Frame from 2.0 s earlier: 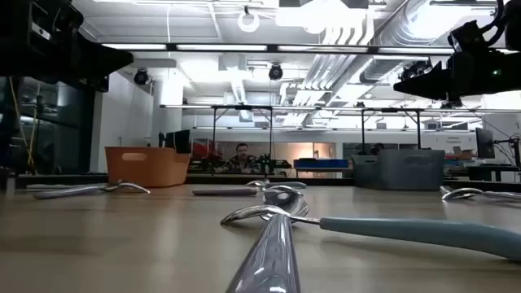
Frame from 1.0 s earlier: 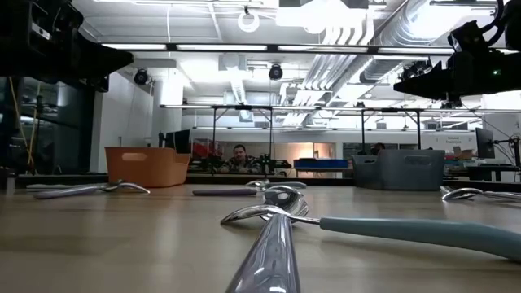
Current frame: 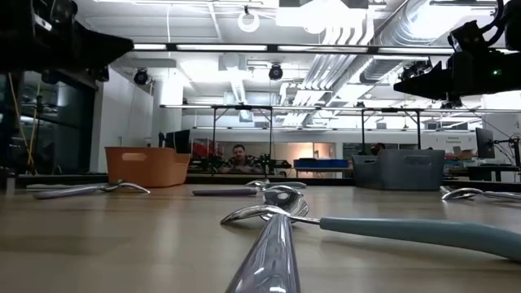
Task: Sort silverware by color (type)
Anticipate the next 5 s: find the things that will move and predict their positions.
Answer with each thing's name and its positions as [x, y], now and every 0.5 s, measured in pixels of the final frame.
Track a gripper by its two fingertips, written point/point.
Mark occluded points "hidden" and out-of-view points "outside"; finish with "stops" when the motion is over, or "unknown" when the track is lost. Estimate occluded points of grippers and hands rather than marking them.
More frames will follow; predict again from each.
robot's left gripper: [133, 44]/[133, 44] [132, 30]/[132, 30] [140, 72]/[140, 72] [132, 126]/[132, 126] [131, 141]/[129, 141] [109, 164]/[103, 166] [90, 178]/[82, 179] [87, 182]/[78, 183] [87, 182]/[77, 183] [89, 182]/[76, 183] [97, 176]/[86, 176]

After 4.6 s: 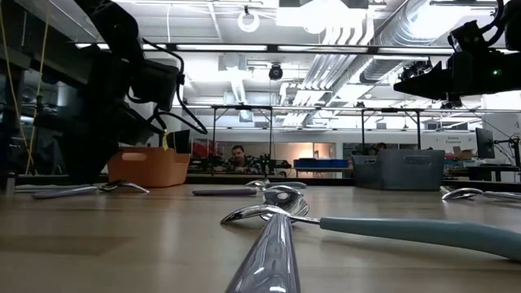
spoon with gray-blue handle: [82, 187] [82, 187] [82, 187] [84, 187] [82, 187] [65, 184] [96, 143] [192, 89] [206, 74] [216, 75] [225, 75]
robot's left gripper: [90, 181]/[77, 182] [93, 176]/[83, 175] [93, 176]/[84, 176] [80, 192]/[70, 193] [76, 190]/[73, 190] [57, 182]/[56, 182] [100, 142]/[100, 142] [193, 94]/[193, 94] [209, 80]/[209, 79] [215, 75]/[215, 74] [234, 81]/[234, 81]
robot's right gripper: [394, 89]/[394, 89] [394, 89]/[394, 89] [394, 89]/[394, 89] [394, 89]/[394, 89] [394, 89]/[394, 89] [394, 89]/[394, 89] [394, 89]/[394, 89] [394, 89]/[394, 89] [394, 89]/[394, 89] [395, 71]/[395, 71] [386, 67]/[384, 69]

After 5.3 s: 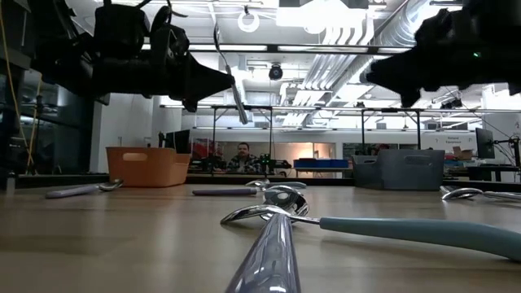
spoon with gray-blue handle: [231, 76] [231, 76] [231, 76] [231, 69] [240, 62] [282, 59] [381, 114] [392, 148] [395, 163] [396, 165] [397, 173]
robot's right gripper: [367, 68]/[363, 76] [294, 74]/[293, 87] [232, 76]/[237, 89] [222, 86]/[225, 92] [224, 87]/[224, 87] [279, 73]/[279, 74] [378, 123]/[379, 123] [400, 158]/[401, 158] [407, 169]/[408, 169] stops

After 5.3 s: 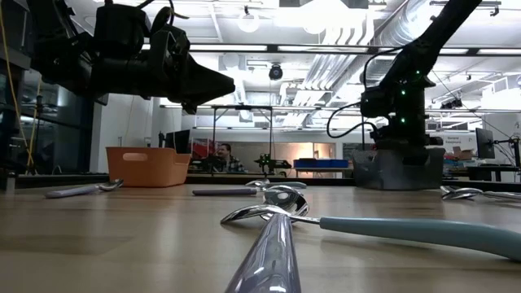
spoon with purple handle: [247, 192] [247, 192] [247, 192] [247, 192] [247, 192] [247, 192] [247, 192] [248, 192] [249, 192] [242, 176] [240, 105]
robot's left gripper: [235, 87]/[234, 82] [235, 87]/[234, 82] [235, 87]/[234, 82] [234, 93]/[233, 89] [233, 100]/[232, 97] [236, 127]/[236, 126] [229, 161]/[229, 161] [241, 194]/[243, 197] [237, 200]/[237, 201] [238, 178]/[237, 178] [236, 94]/[235, 91]
robot's right gripper: [412, 183]/[412, 183] [410, 182]/[412, 182] [402, 167]/[405, 166] [367, 132]/[367, 132] [312, 112]/[312, 112] [311, 101]/[311, 101] [315, 91]/[315, 91] [316, 93]/[316, 93] [316, 93]/[316, 93] [320, 94]/[320, 94] [299, 99]/[303, 105]

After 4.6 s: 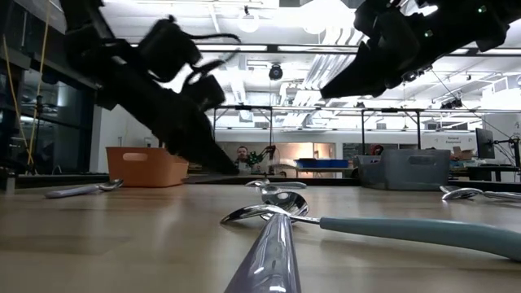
spoon with purple handle: [240, 173] [239, 88] [243, 65] [247, 60] [248, 58] hidden hidden hidden hidden hidden hidden
robot's left gripper: [237, 169]/[237, 169] [237, 83]/[236, 80] [241, 70]/[240, 66] [243, 66]/[242, 62] [243, 80]/[241, 74] [242, 88]/[240, 83] [241, 92]/[239, 87] stops
robot's right gripper: [321, 94]/[321, 95] [286, 92]/[291, 100] [249, 47]/[252, 62] [228, 46]/[229, 47] [256, 39]/[256, 41] [400, 28]/[400, 29] outside outside outside outside outside

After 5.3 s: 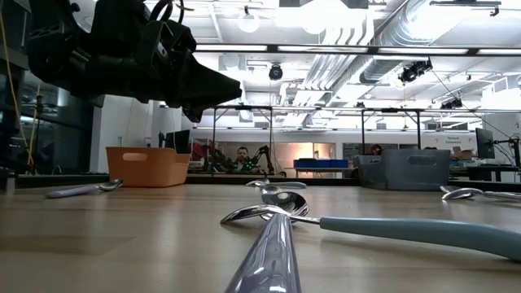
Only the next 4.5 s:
robot's left gripper: [241, 92]/[240, 87] [241, 92]/[240, 87] [241, 96]/[239, 90] [237, 96]/[234, 91] [244, 118]/[241, 114] [250, 126]/[248, 124] [247, 137]/[247, 137] [256, 125]/[256, 125] [246, 120]/[246, 120] [236, 130]/[236, 130]
robot's right gripper: outside outside outside [384, 99]/[384, 99] [327, 105]/[327, 105] [324, 112]/[324, 112] [325, 120]/[325, 120] [321, 116]/[323, 117] [313, 113]/[317, 116] [295, 152]/[298, 151]

